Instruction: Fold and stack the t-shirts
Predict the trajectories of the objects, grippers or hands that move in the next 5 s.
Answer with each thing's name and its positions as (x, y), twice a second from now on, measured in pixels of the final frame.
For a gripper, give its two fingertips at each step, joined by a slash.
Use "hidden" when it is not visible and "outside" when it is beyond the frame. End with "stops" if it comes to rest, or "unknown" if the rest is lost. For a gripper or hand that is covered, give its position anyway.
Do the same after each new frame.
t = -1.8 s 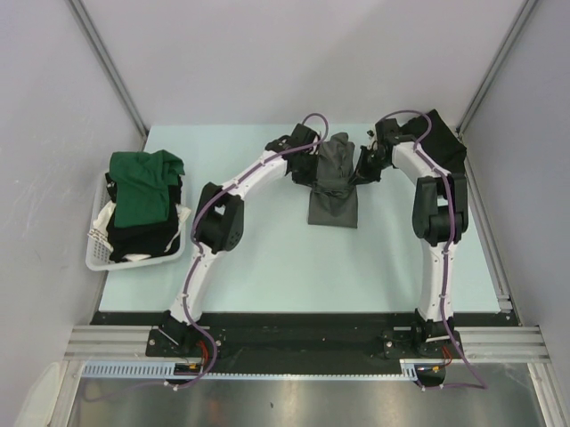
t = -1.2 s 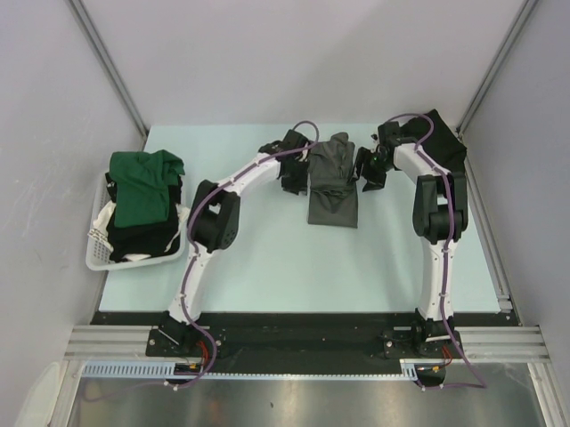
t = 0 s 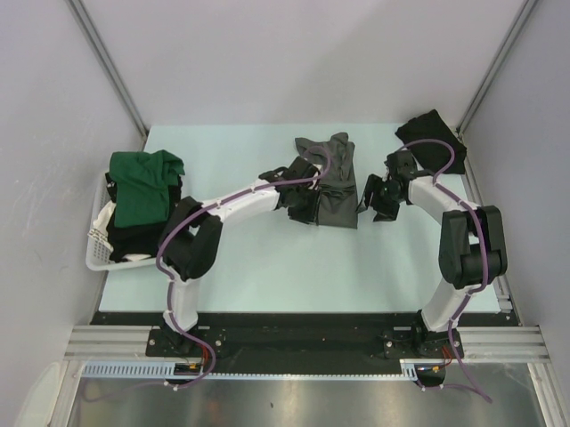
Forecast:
robot's right gripper: (357, 212)/(373, 219) (356, 208)/(371, 216) (353, 210)/(368, 218) (358, 209)/(373, 217) (357, 210)/(372, 218) (346, 214)/(360, 222) (347, 219)/(350, 220) (348, 219)/(349, 219) (348, 219)/(351, 220) (350, 225)/(355, 228) (349, 225)/(355, 228)

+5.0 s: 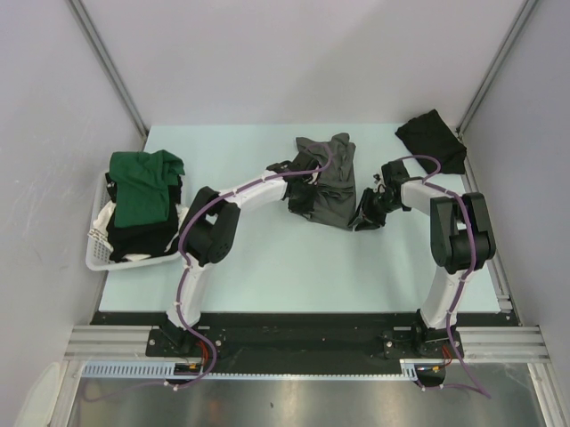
grey t-shirt: (330, 181) (330, 181) (330, 178) (329, 169) (328, 161) (327, 158) (327, 152) stops
robot's left gripper: (310, 217)/(310, 217) (309, 217)/(309, 217) (309, 216)/(309, 216) (312, 194)/(312, 194) (307, 156)/(307, 156) (307, 149)/(307, 149) (311, 129)/(311, 129) (310, 127)/(310, 127) (296, 125)/(313, 124) (295, 143)/(312, 144) (304, 141)/(320, 139)
robot's right gripper: (350, 225)/(355, 228) (348, 225)/(349, 226) (351, 223)/(351, 223) (356, 194)/(356, 194) (356, 159)/(356, 159) (354, 146)/(354, 146) (355, 139)/(355, 139) (355, 130)/(355, 130) (350, 125)/(372, 129) (351, 142)/(373, 148) (352, 147)/(374, 154)

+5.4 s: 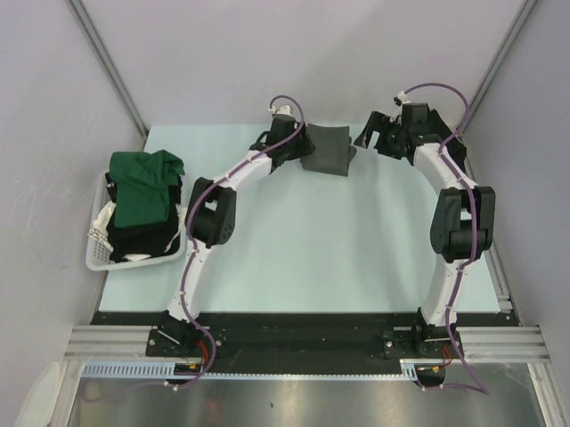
grey t-shirt: (327, 150) (327, 150) (327, 150) (327, 150) (328, 150) (324, 163) (326, 184) (328, 198) (328, 202) stops
robot's left gripper: (299, 153)/(314, 148) (298, 162)/(312, 156) (297, 169)/(311, 161) (304, 168)/(314, 161) (308, 167)/(311, 166) (307, 175)/(307, 175) (311, 208)/(311, 208) (309, 218)/(309, 218) stops
robot's right gripper: (356, 143)/(378, 151) (359, 144)/(382, 153) (360, 145)/(382, 153) (360, 147)/(383, 155) (361, 146)/(384, 155) (360, 148)/(382, 157) (351, 165)/(375, 173) (353, 170)/(375, 180) (343, 173)/(363, 184) (334, 177)/(352, 188) (338, 192)/(342, 194)

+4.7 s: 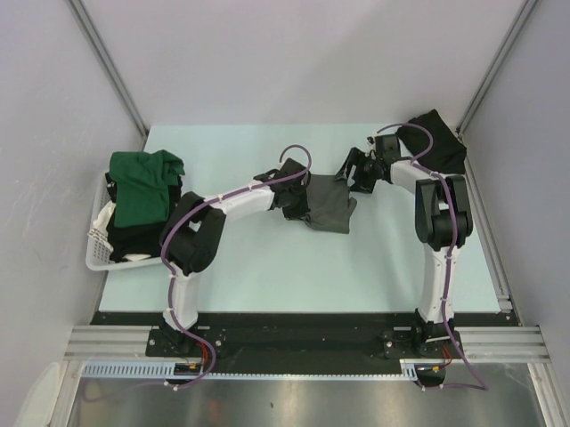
grey t-shirt: (328, 204) (329, 204) (333, 201) (346, 181) (370, 171) (397, 157) (407, 151) (409, 173) (417, 190) (420, 202) (418, 209)
robot's left gripper: (309, 219)/(309, 219) (309, 220)/(309, 220) (313, 212)/(313, 212) (333, 176)/(333, 176) (354, 167)/(354, 167) (376, 160)/(376, 160) (383, 156)/(383, 156) (390, 171)/(390, 171) (396, 209)/(396, 209) (404, 213)/(404, 213) (398, 223)/(398, 223)
robot's right gripper: (334, 181)/(349, 190) (340, 194)/(340, 195) (340, 194)/(340, 194) (347, 172)/(347, 172) (376, 167)/(376, 167) (416, 142)/(416, 142) (431, 128)/(431, 128) (429, 151)/(429, 151) (432, 175)/(432, 175) (442, 185)/(442, 185) (439, 197)/(440, 197)

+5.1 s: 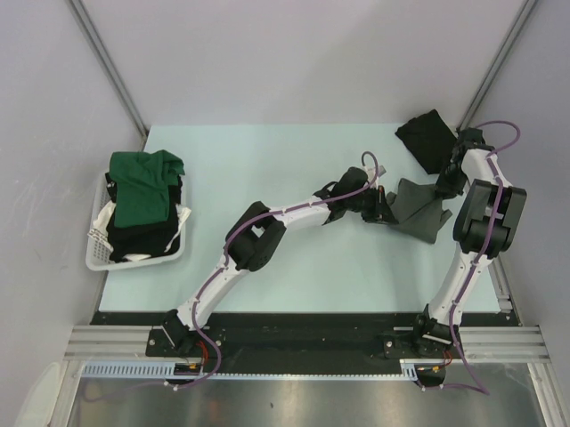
robot's left gripper: (398, 224)/(398, 224) (390, 234)/(393, 234) (375, 235)/(379, 235) (354, 221)/(359, 221) (347, 215)/(352, 215) (347, 216)/(352, 216) (345, 218)/(350, 218) (345, 217)/(350, 217) (349, 216)/(353, 216) (369, 234)/(374, 233) (376, 238)/(385, 236)
robot's right gripper: (438, 197)/(441, 199) (444, 183)/(453, 187) (433, 156)/(444, 160) (419, 157)/(429, 159) (432, 157)/(442, 160) (424, 165)/(436, 168) (427, 169)/(434, 171) (430, 170)/(433, 170) (430, 179)/(432, 180) stops

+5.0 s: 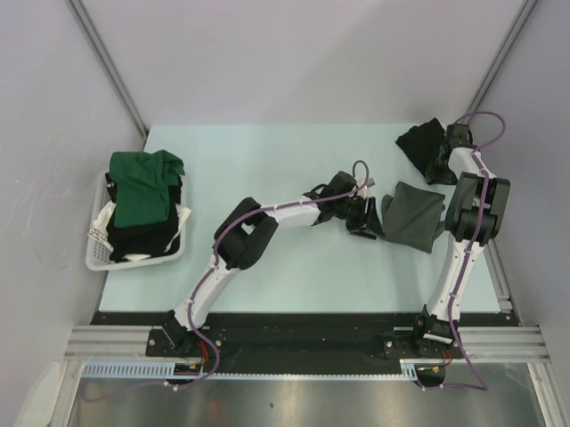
grey t-shirt: (413, 216) (413, 216) (410, 218) (397, 227) (377, 236) stops
folded black t-shirt: (432, 153) (432, 154) (432, 154) (432, 154) (432, 154) (432, 154) (432, 154) (432, 154) (432, 153) (432, 158) (426, 181)
robot's left gripper: (376, 238)/(385, 237) (382, 230)/(391, 229) (384, 234)/(384, 234) (362, 242)/(362, 242) (342, 247)/(342, 247) stops
robot's right gripper: (428, 182)/(431, 183) (428, 182)/(430, 183) (428, 182)/(430, 183) (425, 187)/(428, 188) (421, 197)/(428, 200) (424, 176)/(435, 180) (425, 177)/(436, 180) (427, 179)/(438, 182) (430, 179)/(430, 179) (427, 184)/(427, 184) (412, 205)/(412, 205)

